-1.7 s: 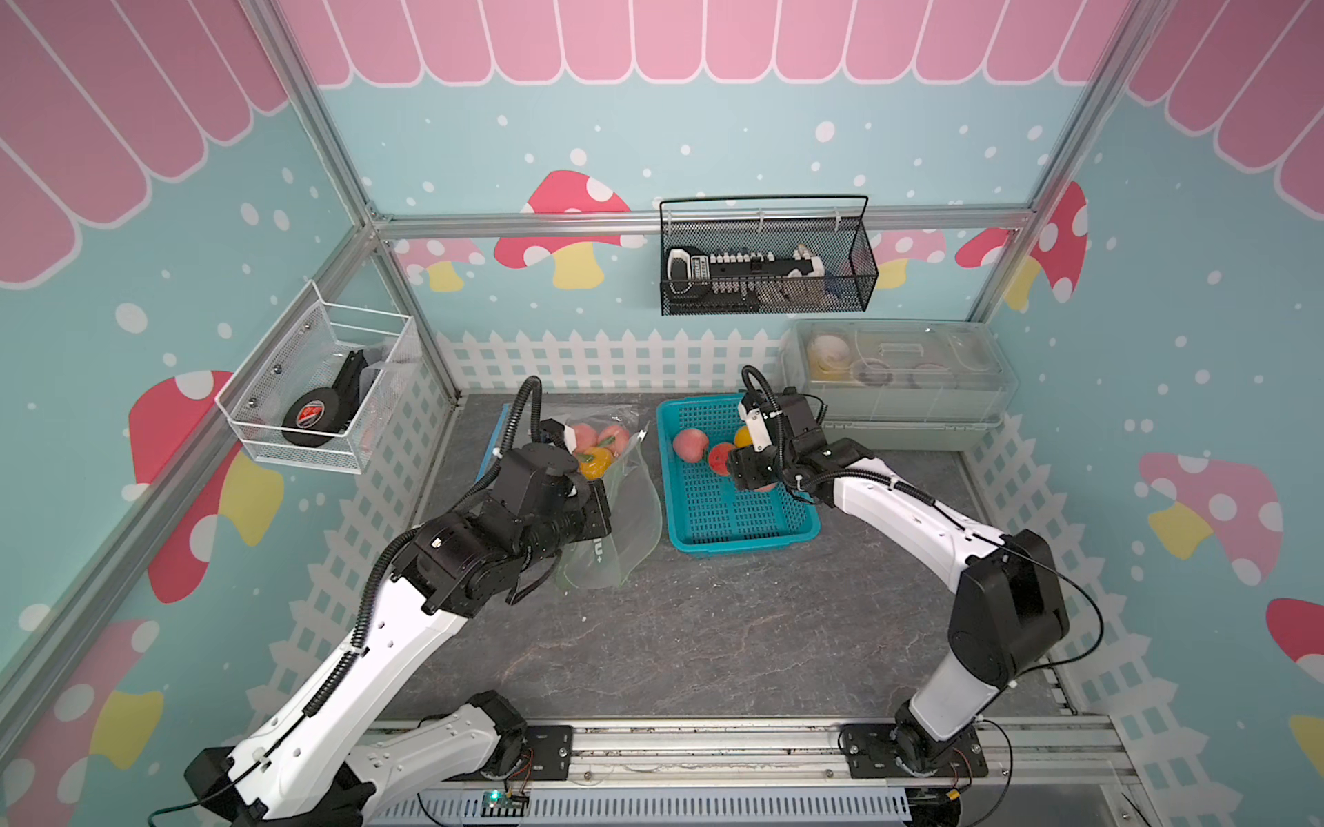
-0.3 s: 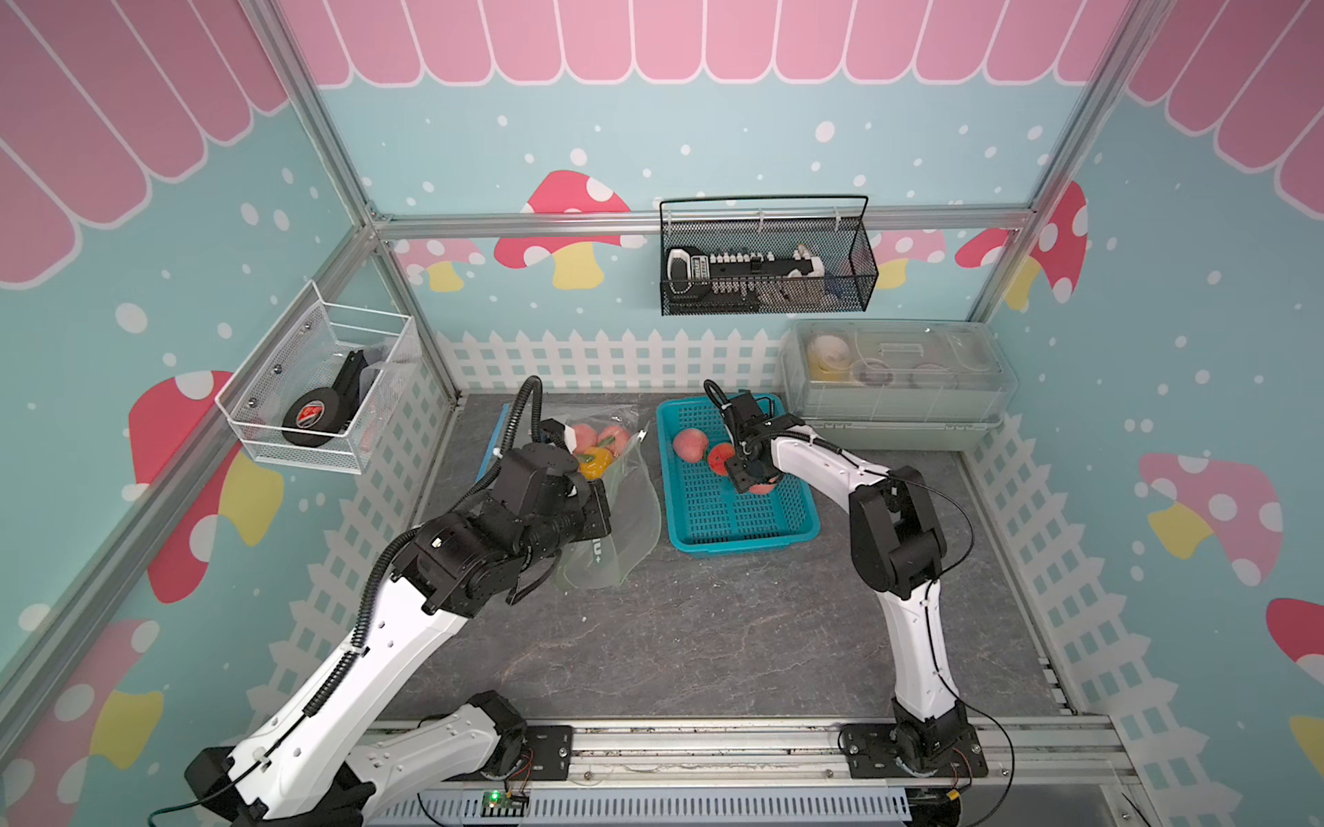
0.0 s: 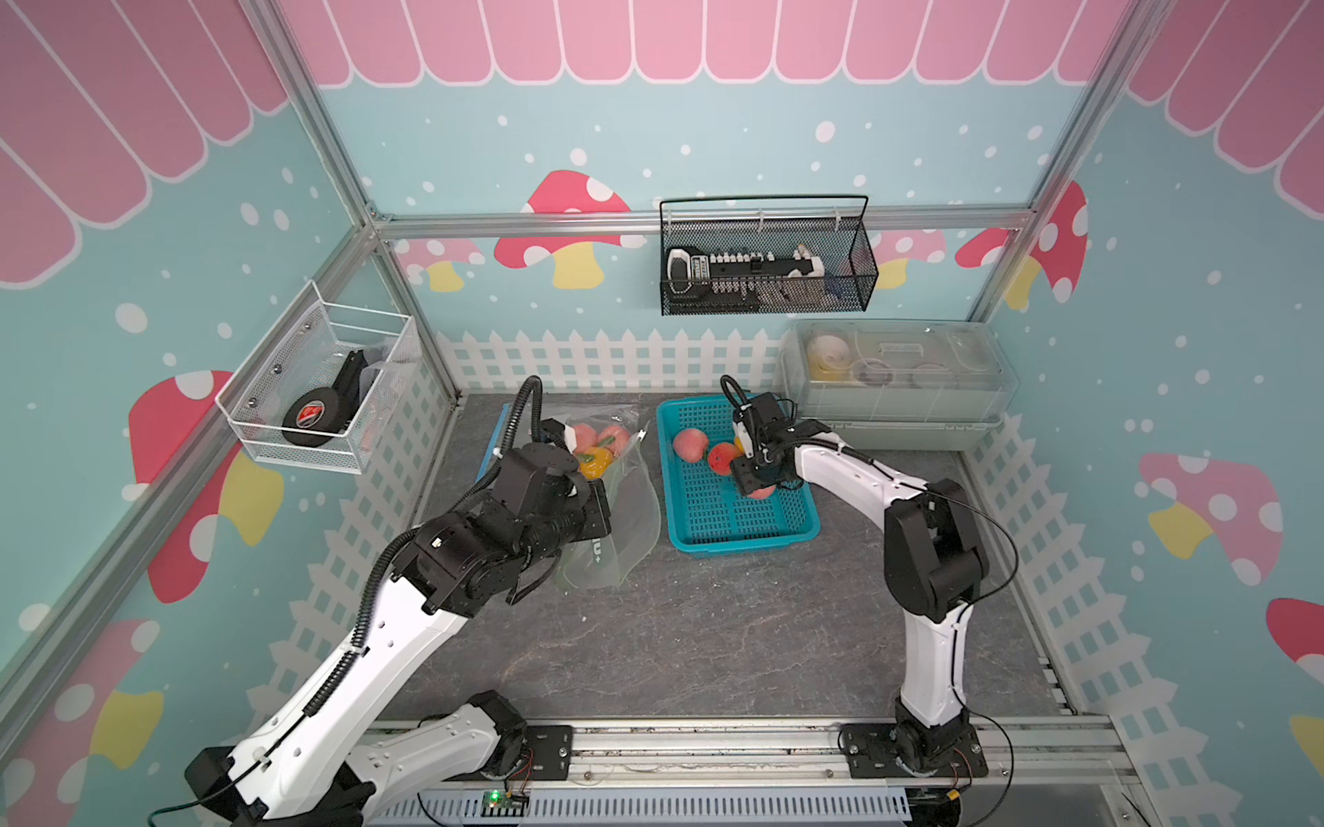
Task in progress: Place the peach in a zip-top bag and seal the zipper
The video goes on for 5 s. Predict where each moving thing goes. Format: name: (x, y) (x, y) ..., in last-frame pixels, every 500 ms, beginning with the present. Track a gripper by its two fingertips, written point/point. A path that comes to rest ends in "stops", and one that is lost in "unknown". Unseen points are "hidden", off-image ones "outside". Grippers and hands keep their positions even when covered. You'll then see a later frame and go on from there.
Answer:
pink peach: (759, 484) (711, 454) (675, 448) (655, 470) (635, 491) (608, 531) (589, 564) stops
robot's right gripper: (739, 481)/(767, 471) (715, 431)/(739, 423) (651, 464)/(661, 444) (624, 479)/(639, 460) (620, 493)/(644, 468) (628, 491)/(657, 462) (702, 440)/(743, 426) (722, 467)/(756, 458) (712, 462)/(744, 455) stops

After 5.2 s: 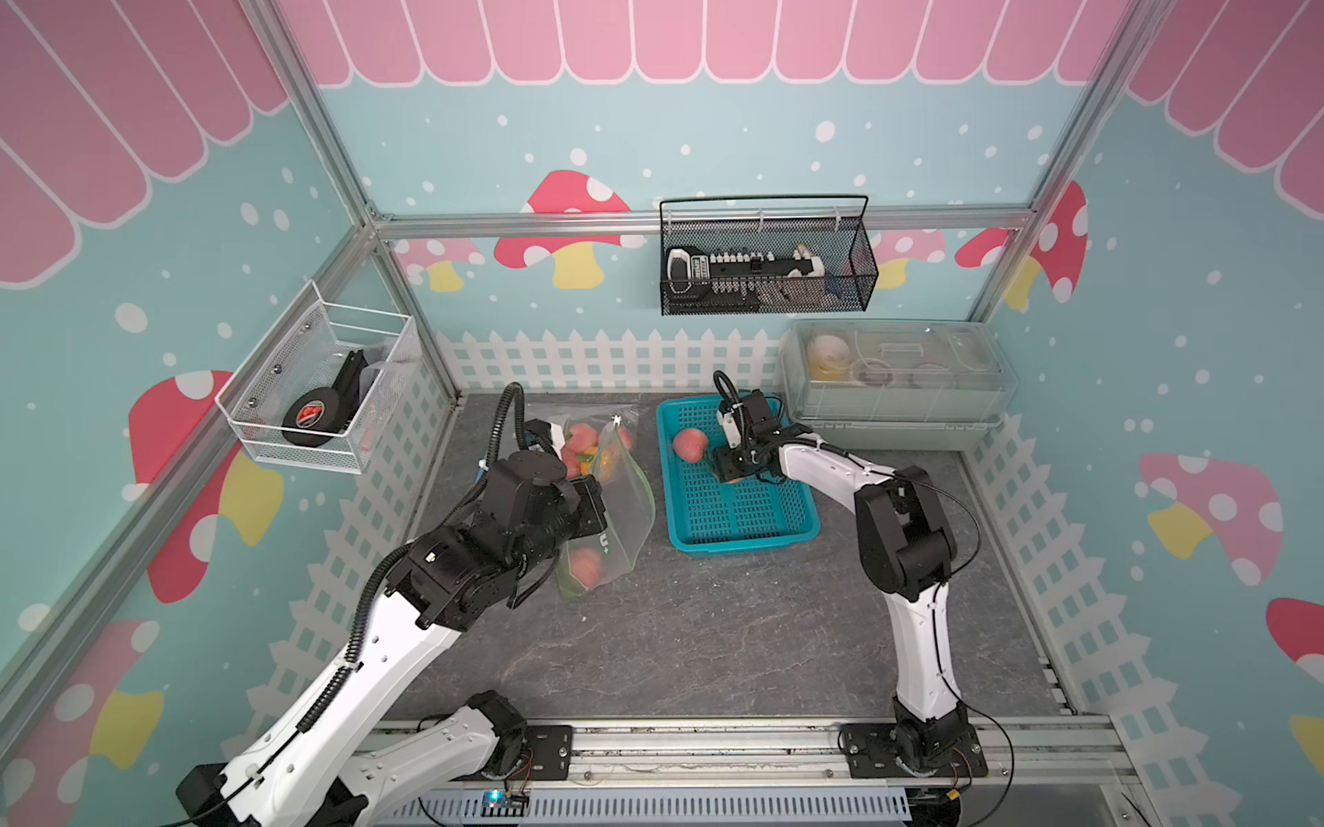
red-orange peach: (726, 459) (716, 428) (665, 440) (651, 465) (639, 492) (600, 552) (594, 548) stops
robot's right gripper: (715, 466)/(740, 459) (707, 424)/(728, 422) (660, 439)/(672, 427) (627, 478)/(640, 464) (629, 498)/(648, 479) (634, 495)/(657, 470) (697, 446)/(731, 429) (708, 461)/(741, 453) (690, 451)/(721, 448) (680, 443)/(711, 443) (677, 443)/(705, 443)

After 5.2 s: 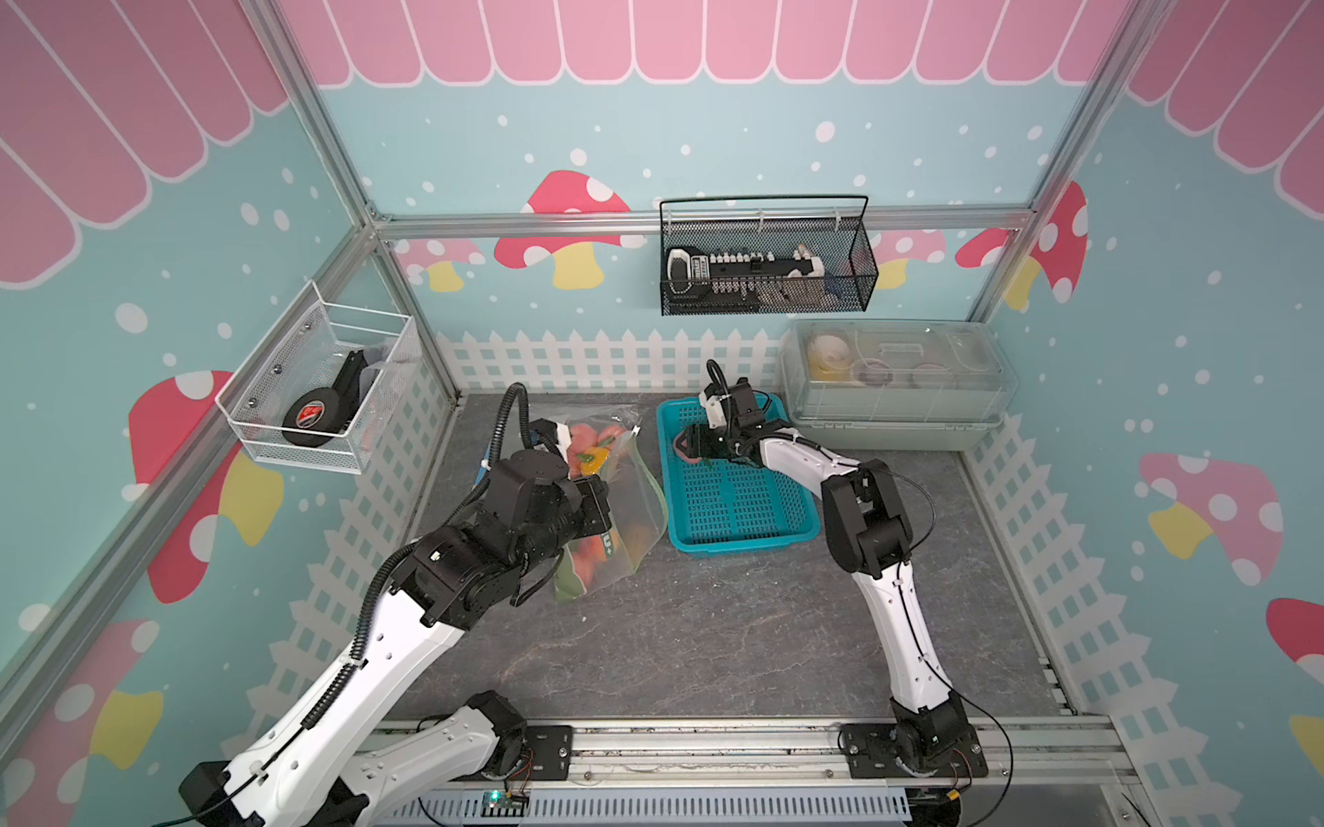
pink peach: (689, 445) (703, 436) (716, 422) (689, 448) (662, 475) (636, 507) (609, 543) (602, 552) stops
robot's right gripper: (679, 443)/(703, 444) (695, 434)/(719, 434) (707, 421)/(728, 419) (667, 453)/(684, 438) (642, 490)/(659, 473) (644, 496)/(668, 475) (655, 482)/(685, 457) (722, 441)/(765, 426) (732, 453)/(769, 439) stops

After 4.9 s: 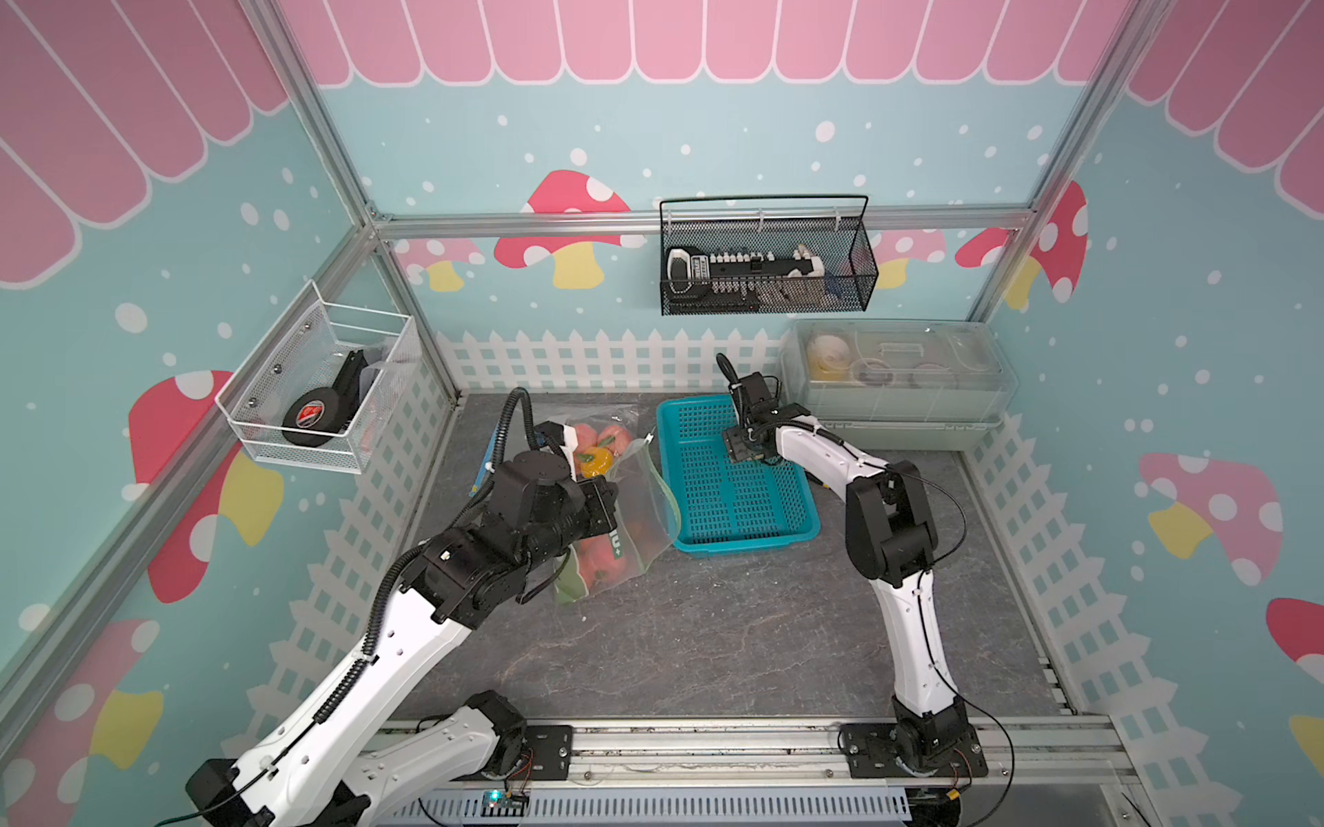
pink peach: (596, 552) (594, 553) (592, 554) (592, 554) (593, 554) (598, 555) (602, 556) (600, 558) (616, 573) stops
yellow peach: hidden hidden (751, 420) (731, 431) (689, 461) (651, 496) (643, 511) (623, 560) (633, 533) stops
clear zip-top bag: (616, 519) (615, 521) (613, 522) (612, 524) (613, 526) (615, 528) (616, 529) (616, 529) (625, 544) (614, 546) (612, 546)
robot's left gripper: (616, 489)/(616, 488) (614, 490)/(615, 490) (613, 491)/(613, 490) (614, 491)/(614, 491) (619, 492)/(619, 492) (620, 493)/(621, 493) (620, 492)/(620, 492) (621, 495)/(621, 495) (616, 508)/(617, 508) stops
robot's right gripper: (735, 445)/(768, 434) (737, 443)/(765, 434) (740, 444)/(767, 439) (739, 425)/(765, 419) (678, 482)/(692, 461) (644, 513)/(657, 491) (638, 522)/(659, 494) (654, 496)/(679, 462) (702, 469)/(723, 439) (680, 487)/(681, 465) (668, 489)/(667, 469)

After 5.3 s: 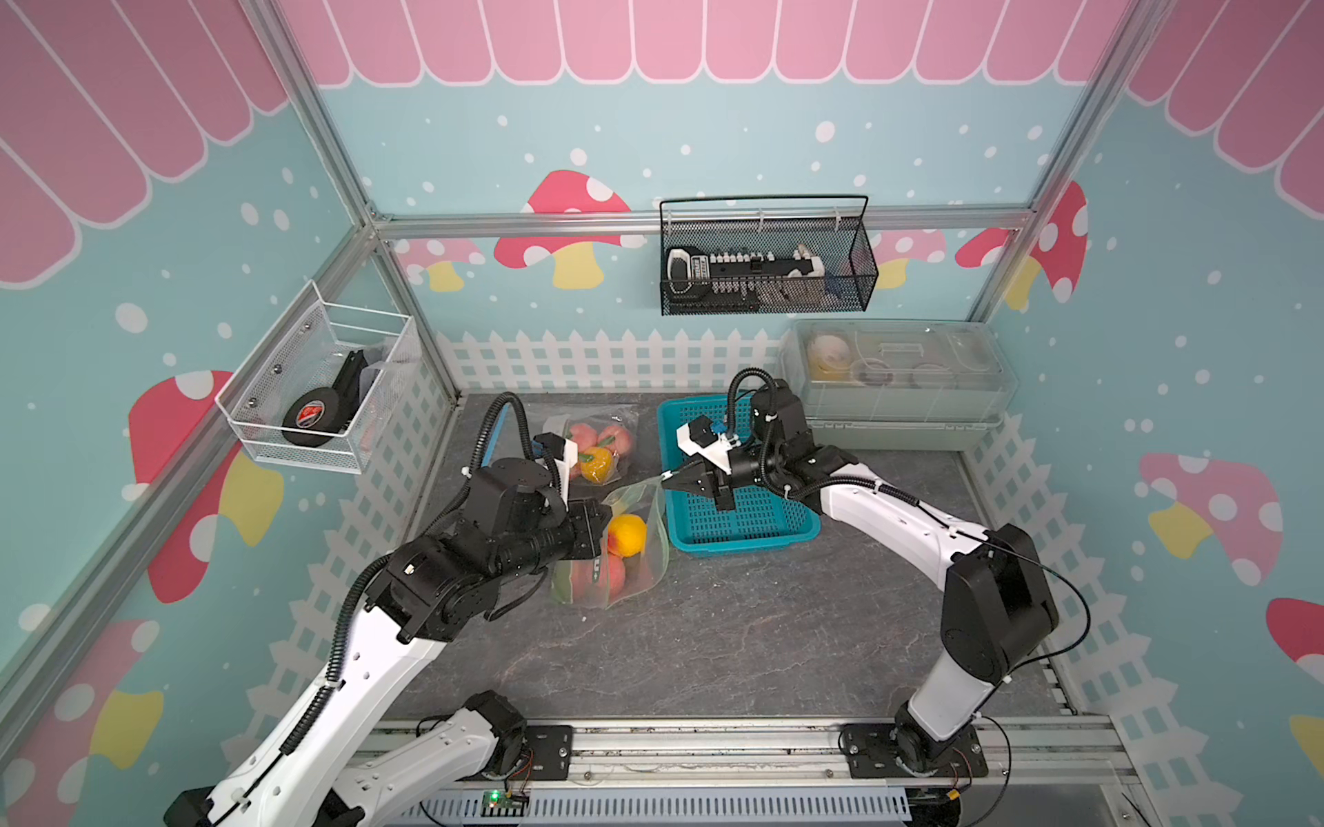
pink peach: (581, 583) (573, 583) (589, 597) (596, 605) (593, 604) (592, 604) (592, 604) (597, 597) (599, 591) (595, 591) (590, 580)
pink peach: (606, 573) (594, 583) (616, 596) (627, 604) (624, 604) (623, 603) (623, 600) (628, 592) (621, 585) (613, 577) (611, 558)
yellow peach: (625, 535) (616, 546) (632, 556) (639, 562) (634, 560) (633, 560) (632, 557) (634, 548) (633, 538) (630, 529) (631, 514)
clear zip-top bag: (610, 546) (600, 556) (612, 565) (616, 572) (612, 575) (610, 575) (611, 575) (614, 568) (608, 556) (604, 542) (607, 519)
robot's left gripper: (610, 512)/(610, 512) (558, 491)/(587, 490) (568, 475)/(597, 480) (617, 479)/(639, 490) (632, 479)/(646, 489) (635, 483)/(644, 490) (641, 489)/(642, 490) (634, 482)/(635, 483) (621, 475)/(622, 476) (610, 476)/(611, 476) (593, 483)/(595, 484)
robot's right gripper: (661, 484)/(661, 483) (636, 497)/(637, 495) (638, 498)/(639, 497) (645, 502)/(645, 500) (637, 500)/(637, 499) (636, 502)/(637, 501) (637, 501)/(638, 499) (630, 485)/(631, 484) (627, 469)/(628, 467) (635, 447)/(635, 446) (648, 423)/(649, 422)

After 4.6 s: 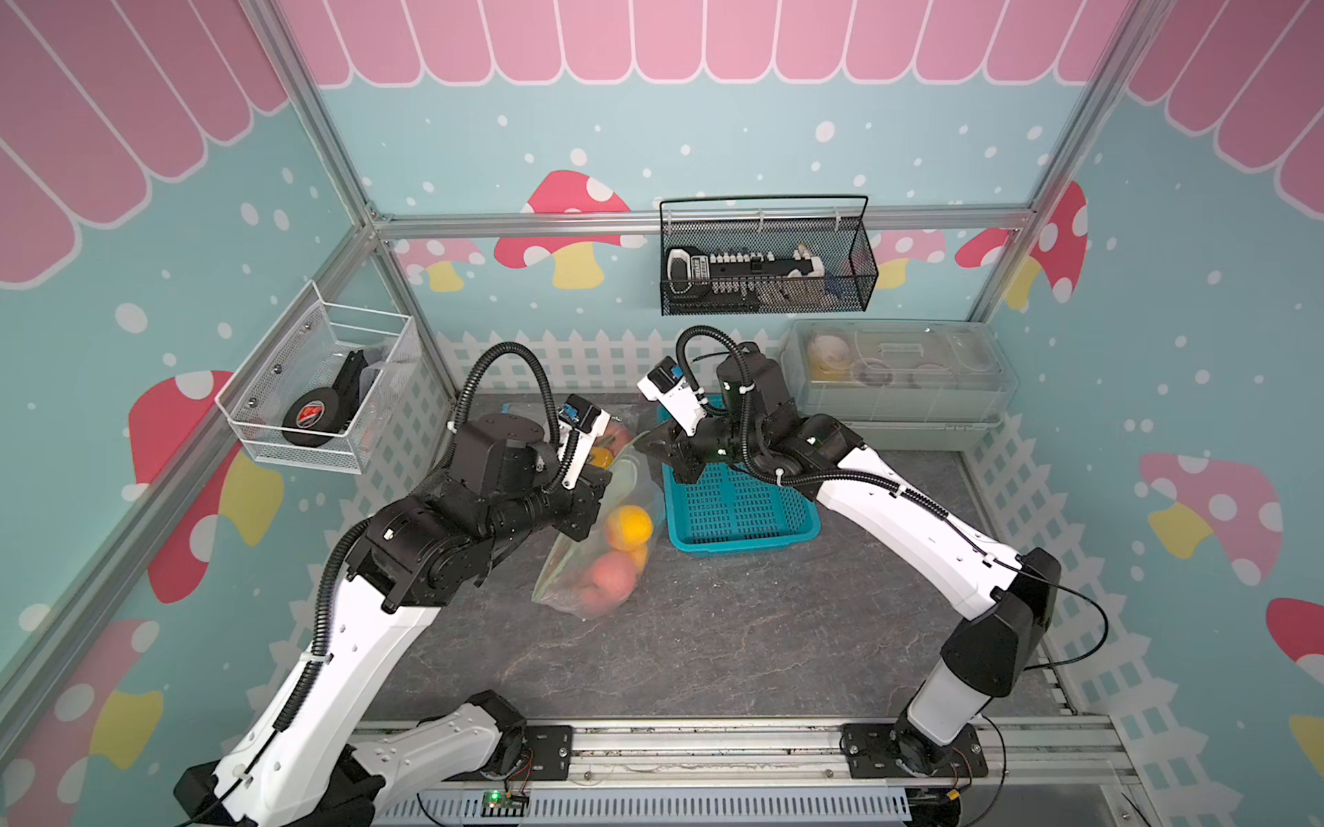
pink peach: (594, 591) (590, 577) (594, 556) (592, 551) (595, 548) (602, 549) (606, 551) (606, 552) (615, 552) (609, 593) (622, 600)
red-orange peach: (612, 577) (610, 556) (614, 538) (614, 533) (615, 530) (619, 533) (621, 536) (621, 538) (626, 534) (618, 571) (632, 579)
pink peach: (612, 575) (610, 554) (616, 533) (616, 529) (617, 526) (622, 531) (625, 534) (625, 535) (628, 530) (620, 569) (634, 576)
yellow peach: (629, 527) (631, 511) (641, 492) (643, 490) (643, 488) (642, 488) (641, 489) (641, 490) (636, 481) (619, 515) (637, 526)
clear zip-top bag: (604, 538) (608, 515) (619, 496) (619, 494) (619, 493) (619, 498) (619, 501) (619, 502) (619, 499) (610, 530) (625, 541)
robot's left gripper: (606, 476)/(608, 477) (591, 483)/(593, 484) (581, 487)/(584, 489) (579, 488)/(581, 490) (575, 489)/(583, 493) (587, 480)/(622, 498) (606, 474)/(639, 487) (623, 474)/(623, 474) (607, 464)/(608, 464) (602, 493)/(603, 493) (629, 502)/(629, 502)
robot's right gripper: (637, 443)/(638, 442) (650, 420)/(651, 419) (666, 404)/(667, 404) (673, 402)/(674, 401) (673, 401)/(674, 401) (650, 420)/(650, 420) (641, 429)/(642, 428) (640, 429)/(642, 428) (671, 443)/(698, 421) (702, 440)/(735, 418) (704, 439)/(737, 417)

